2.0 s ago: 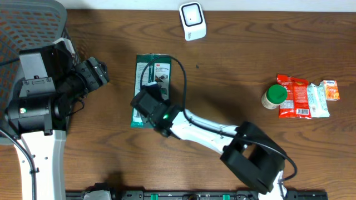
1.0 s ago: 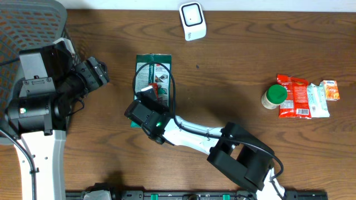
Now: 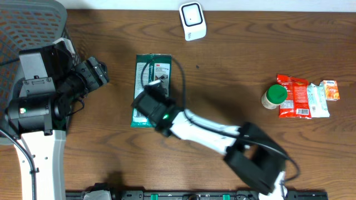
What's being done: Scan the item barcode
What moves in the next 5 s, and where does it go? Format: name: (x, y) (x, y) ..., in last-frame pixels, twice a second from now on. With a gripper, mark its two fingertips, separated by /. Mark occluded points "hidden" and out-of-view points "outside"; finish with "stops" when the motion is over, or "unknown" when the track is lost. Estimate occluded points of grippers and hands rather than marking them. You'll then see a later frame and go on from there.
robot's right gripper: (159, 103)/(159, 103) (189, 88)/(191, 88) (175, 101)/(184, 100) (170, 110)/(174, 109) (179, 102)/(185, 101) (180, 100)/(185, 100) (181, 101)/(184, 101) (177, 101)/(185, 100) (182, 103)/(182, 103) (207, 97)/(207, 97) (228, 94)/(228, 94)

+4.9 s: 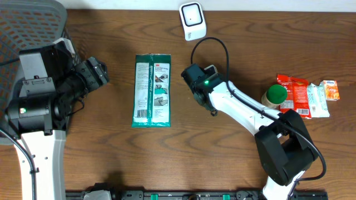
robot's right gripper: (224, 94)/(224, 94) (224, 103)/(224, 103) (212, 109)/(218, 101) (218, 99)/(224, 96) (223, 106)/(225, 104) (222, 109)/(225, 106) (222, 108)/(225, 105) (221, 108)/(228, 102) (222, 110)/(227, 105) stops

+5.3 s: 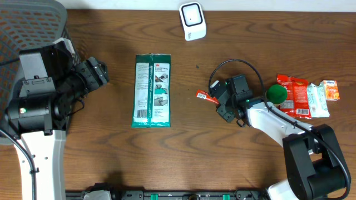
red stick sachet: (214, 100) (214, 100) (210, 102) (205, 100) (203, 101) (200, 103) stops
robot's left gripper: (83, 72)/(107, 62) (83, 72)/(107, 62) (83, 72)/(107, 62) (83, 72)/(107, 62) (83, 72)/(107, 62) (83, 72)/(107, 62) (83, 71)/(107, 61) (110, 83)/(133, 75) (163, 90)/(180, 88) (200, 94)/(201, 94) (203, 97)/(212, 97)
robot's right gripper: (220, 108)/(226, 102) (219, 105)/(222, 102) (214, 108)/(214, 108) (200, 105)/(200, 105) (206, 103)/(209, 104) (208, 100)/(213, 102) (202, 96)/(211, 97) (212, 93)/(221, 95) (218, 93)/(228, 96) (219, 93)/(230, 96) (221, 94)/(232, 96)

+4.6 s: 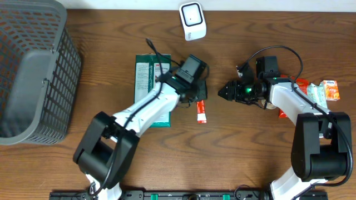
red stick sachet: (200, 103) (199, 103) (199, 103) (199, 103) (201, 102) (206, 103) (209, 105) (211, 106) (211, 106) (206, 106) (204, 106)
robot's left gripper: (202, 93)/(204, 93) (202, 97)/(211, 97) (198, 98)/(205, 99) (200, 99)/(201, 99) (207, 97)/(208, 97) (213, 98)/(214, 98) (211, 101)/(217, 100) (203, 91)/(213, 90) (163, 71)/(178, 70) (134, 78)/(152, 75) (131, 78)/(153, 74)
robot's right gripper: (219, 93)/(230, 96) (222, 94)/(233, 96) (222, 94)/(234, 96) (222, 93)/(234, 96) (222, 93)/(234, 96) (222, 93)/(234, 96) (222, 93)/(234, 96) (222, 93)/(234, 96) (215, 96)/(222, 98) (200, 98)/(205, 98) (202, 99)/(207, 99)

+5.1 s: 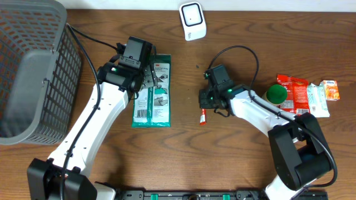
red stick sachet: (204, 106) (203, 107) (213, 107) (215, 107) (215, 107) (216, 105) (218, 103) (220, 100) (219, 100) (218, 103) (217, 104)
robot's right gripper: (201, 99)/(206, 99) (201, 102)/(204, 102) (218, 94)/(218, 94) (212, 100)/(220, 99) (214, 96)/(220, 97) (211, 104)/(216, 104) (229, 98)/(229, 98) (229, 99)/(229, 99) (217, 102)/(219, 101) (208, 103)/(213, 102) (223, 94)/(223, 94)

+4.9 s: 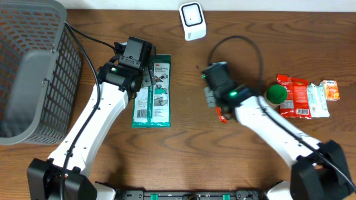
robot's right gripper: (219, 91)/(219, 91) (220, 114)/(220, 114) (213, 111)/(213, 111) (215, 85)/(216, 85) (213, 90)/(215, 89) (224, 102)/(224, 102) (209, 124)/(209, 124) (209, 123)/(210, 123) (210, 103)/(221, 102) (210, 109)/(217, 109) (214, 109)/(214, 109)

